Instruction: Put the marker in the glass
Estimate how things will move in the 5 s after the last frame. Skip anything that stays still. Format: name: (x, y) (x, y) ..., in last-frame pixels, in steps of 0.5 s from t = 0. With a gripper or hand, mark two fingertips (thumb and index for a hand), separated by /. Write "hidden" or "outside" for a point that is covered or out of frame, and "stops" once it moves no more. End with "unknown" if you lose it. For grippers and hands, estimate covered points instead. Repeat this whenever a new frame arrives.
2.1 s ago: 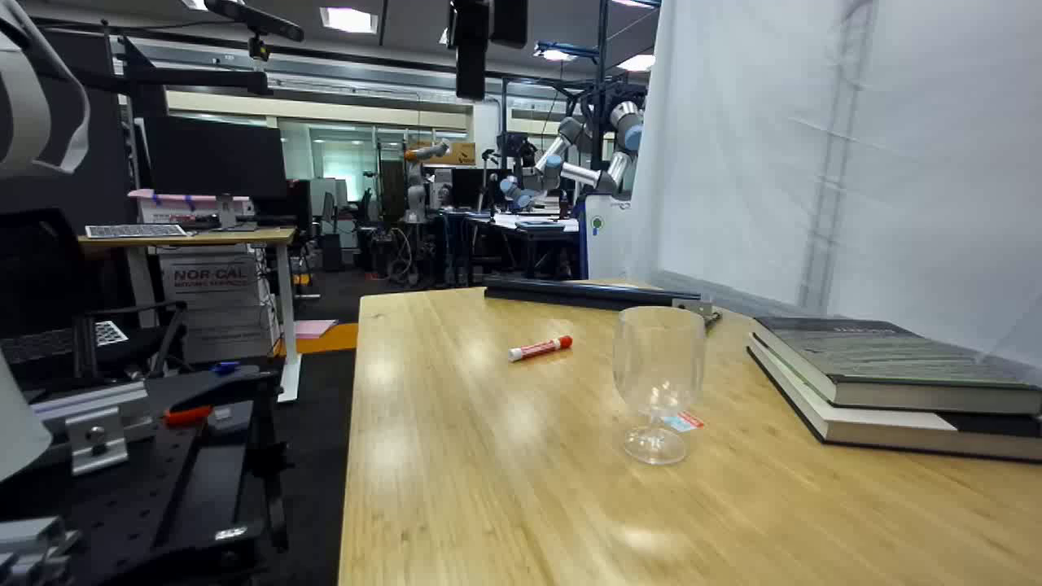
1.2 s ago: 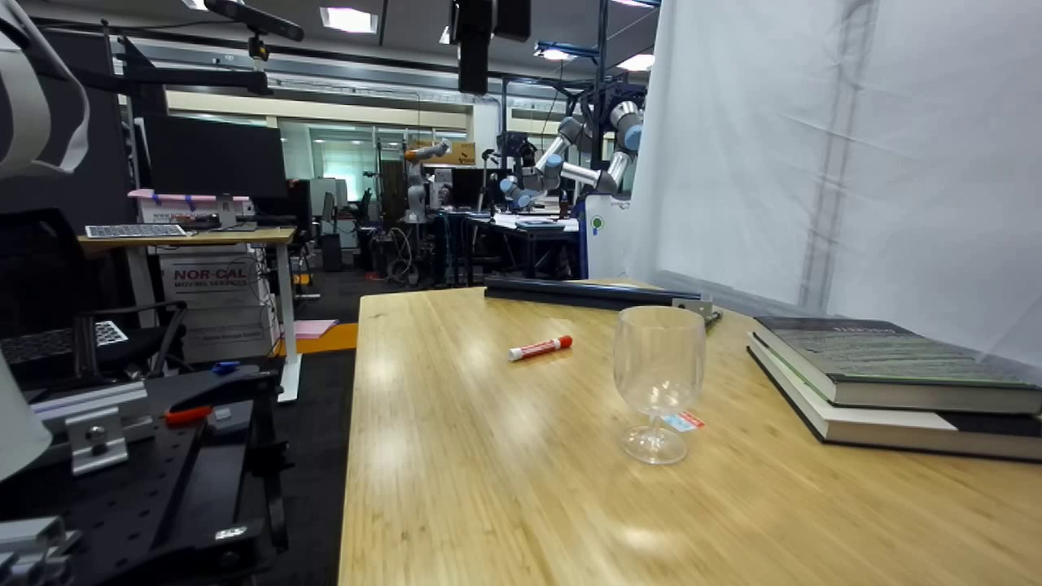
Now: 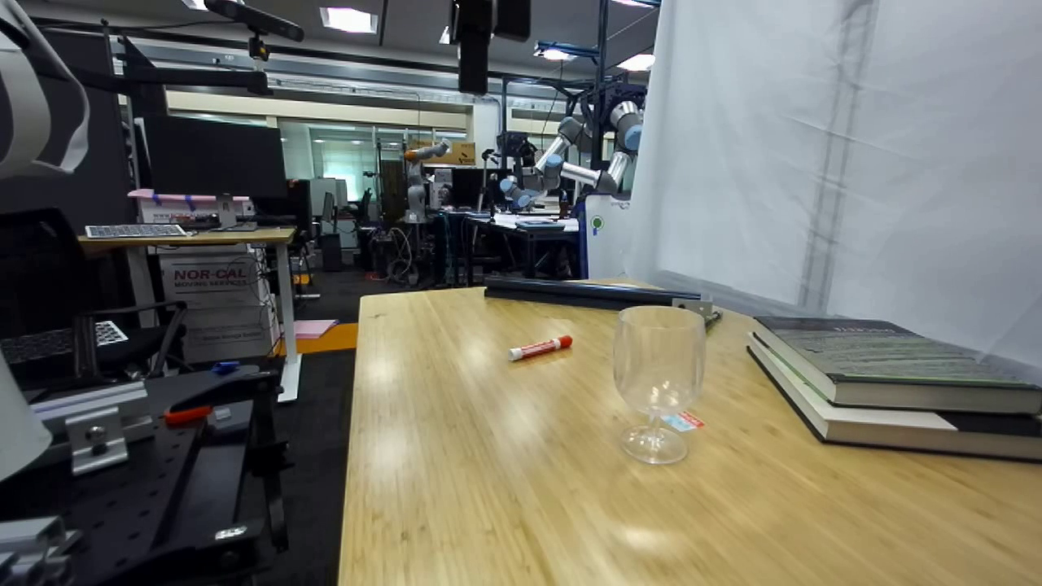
gripper: (516, 36)/(475, 90) (516, 36)/(475, 90) (516, 36)/(475, 90) (514, 41)/(472, 93) (510, 78)/(464, 116) (511, 108)/(459, 137) (517, 171)/(461, 186) (529, 218)/(471, 225) (558, 248)/(502, 250) (569, 273)/(517, 271) (576, 277)/(534, 273)

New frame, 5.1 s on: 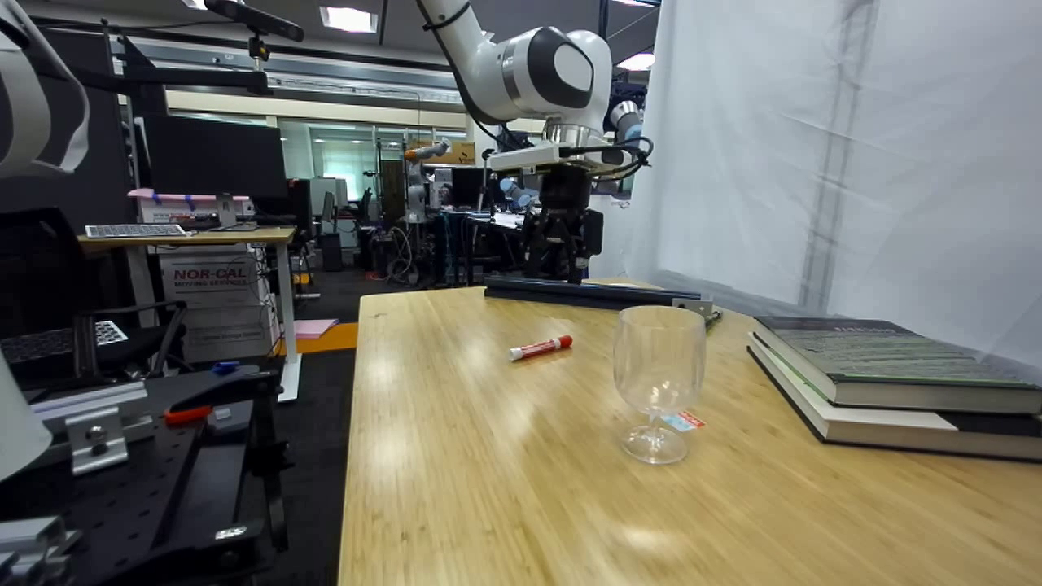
red and white marker: (541, 348) (541, 348) (541, 348) (541, 348) (541, 348) (541, 348) (538, 347) (552, 345) (602, 294) (644, 238) (678, 216)
gripper: (573, 285)/(534, 279) (558, 324)/(524, 313) (553, 330)/(520, 319) (554, 341)/(521, 329) (552, 350)/(518, 337) (547, 358)/(517, 346) (535, 352)/(523, 347) (546, 353)/(538, 351) (604, 306)/(596, 304) (642, 240)/(633, 240) (673, 228)/(667, 231)

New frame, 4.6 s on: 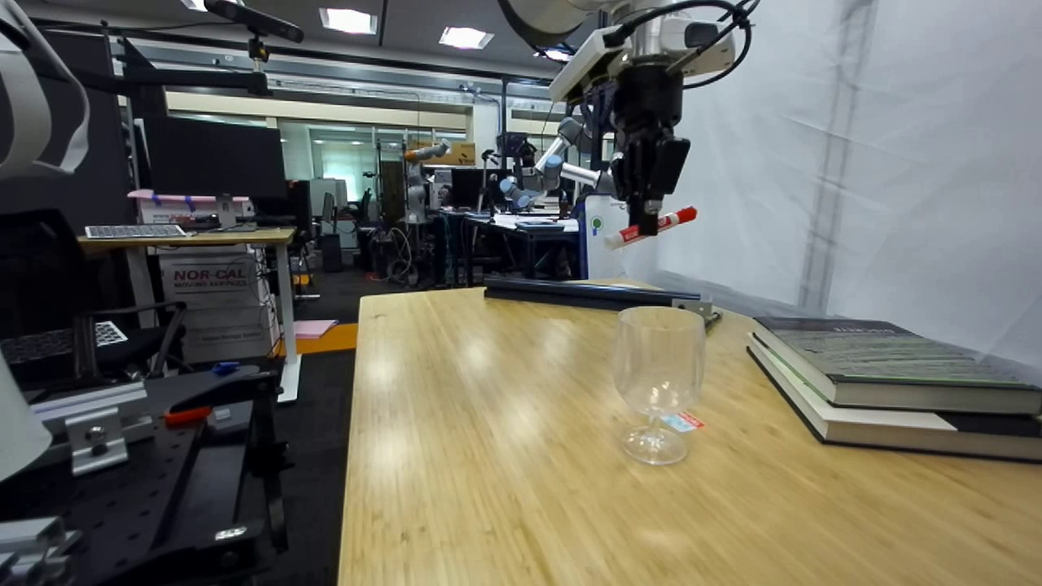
red and white marker: (651, 228) (685, 213) (671, 191) (654, 173) (654, 201) (656, 225) (668, 234) (672, 253) (674, 260) (683, 254) (691, 254)
human hand: outside outside outside (19, 260)/(32, 260) (15, 249)/(28, 249) (14, 238)/(27, 239) (24, 226)/(37, 230) stops
gripper: (648, 235)/(640, 236) (679, 223)/(674, 226) (694, 179)/(692, 184) (641, 186)/(644, 189) (627, 228)/(632, 231) (645, 234)/(651, 237) (655, 249)/(662, 251) (655, 269)/(662, 270) (659, 277)/(667, 278) (673, 270)/(679, 272) (680, 267)/(686, 268)

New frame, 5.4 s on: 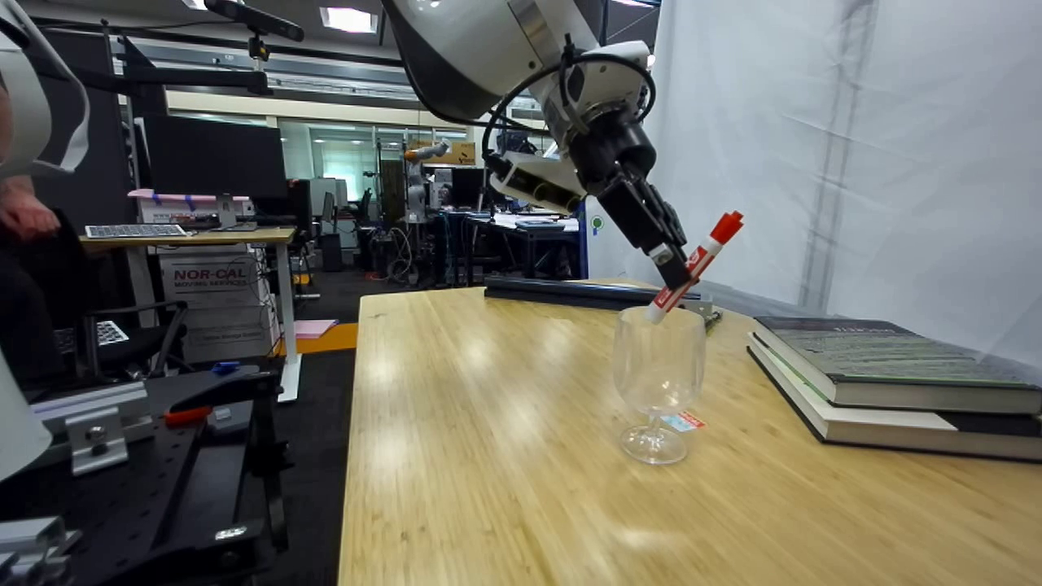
red and white marker: (694, 269) (686, 304) (679, 339) (672, 352) (666, 351) stops
human hand: (19, 233)/(33, 236) (22, 238)/(35, 239) (24, 242)/(37, 243) (22, 246)/(35, 246) (17, 250)/(31, 250) (10, 254)/(24, 254) (3, 258)/(14, 258) stops
gripper: (680, 285)/(686, 286) (687, 297)/(692, 298) (697, 294)/(701, 295) (687, 290)/(701, 291) (684, 252)/(702, 255) (635, 169)/(651, 176) (565, 158)/(578, 160) (548, 150)/(559, 153) (544, 158)/(548, 153) (546, 159)/(548, 154) (555, 161)/(539, 153)

